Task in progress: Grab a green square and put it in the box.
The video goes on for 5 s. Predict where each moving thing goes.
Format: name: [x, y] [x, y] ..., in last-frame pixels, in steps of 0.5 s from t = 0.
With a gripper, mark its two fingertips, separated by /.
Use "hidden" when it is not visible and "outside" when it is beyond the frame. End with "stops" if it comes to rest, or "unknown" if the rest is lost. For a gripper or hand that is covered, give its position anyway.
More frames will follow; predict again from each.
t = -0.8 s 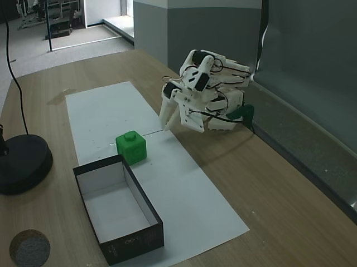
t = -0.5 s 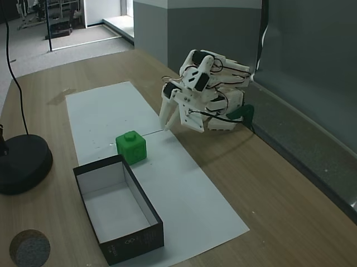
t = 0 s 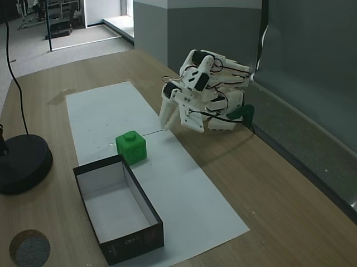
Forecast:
green toy cube: [132, 148] [132, 148] [132, 148] [132, 148] [132, 148] [132, 148] [132, 148] [132, 148] [132, 148] [132, 148] [124, 132]
gripper: [164, 130]/[164, 130] [164, 130]/[164, 130] [164, 130]/[164, 130] [164, 130]/[164, 130] [164, 130]/[164, 130] [165, 130]/[164, 130] [152, 43]/[147, 26] outside [148, 104]/[122, 110] [149, 131]/[125, 144] [146, 147]/[131, 157]

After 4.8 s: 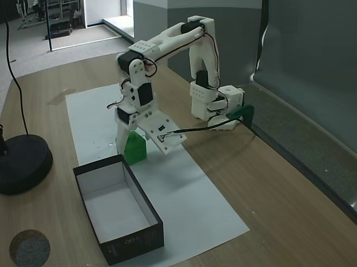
green toy cube: [132, 148] [111, 109] [103, 104] [110, 149] [111, 189] [115, 224] stops
gripper: [147, 143]/[125, 157] [139, 144]/[127, 152] [108, 78]/[94, 71] [120, 155]/[108, 159] [124, 169]/[95, 184] [104, 86]/[104, 86] [152, 17]/[151, 17] [158, 48]/[158, 48] [139, 90]/[139, 90] [153, 126]/[153, 126] unknown

